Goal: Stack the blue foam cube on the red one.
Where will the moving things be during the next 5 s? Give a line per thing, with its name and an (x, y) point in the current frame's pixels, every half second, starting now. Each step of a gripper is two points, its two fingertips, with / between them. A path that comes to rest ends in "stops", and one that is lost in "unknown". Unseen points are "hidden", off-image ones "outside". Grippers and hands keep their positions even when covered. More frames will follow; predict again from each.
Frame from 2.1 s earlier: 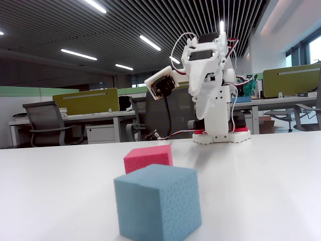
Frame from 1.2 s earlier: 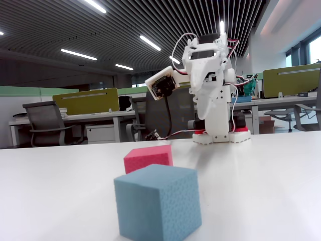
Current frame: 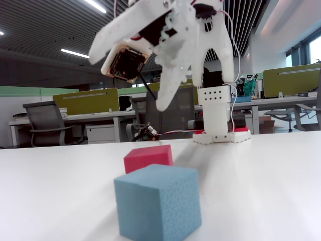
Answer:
blue foam cube: (158, 202) (157, 202) (156, 203) (157, 178) (161, 115) (164, 53) (158, 68) (148, 104) (141, 132) stops
white robot gripper: (92, 62)/(160, 110) (100, 115)/(170, 140) (109, 168)/(179, 171) (118, 174)/(185, 166) (128, 107)/(185, 106) (138, 40)/(185, 47) (132, 57)/(178, 62) (123, 95)/(169, 95) (116, 117)/(163, 117) (122, 77)/(166, 91) (128, 36)/(169, 65)

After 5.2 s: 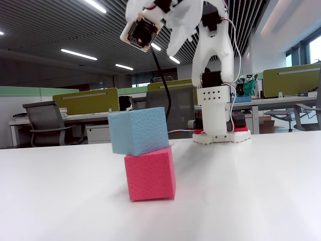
white robot gripper: (130, 20)/(171, 55) (146, 45)/(176, 76) (162, 70)/(181, 97) (178, 95)/(186, 118) (177, 94)/(186, 118) (177, 93)/(186, 118) stops

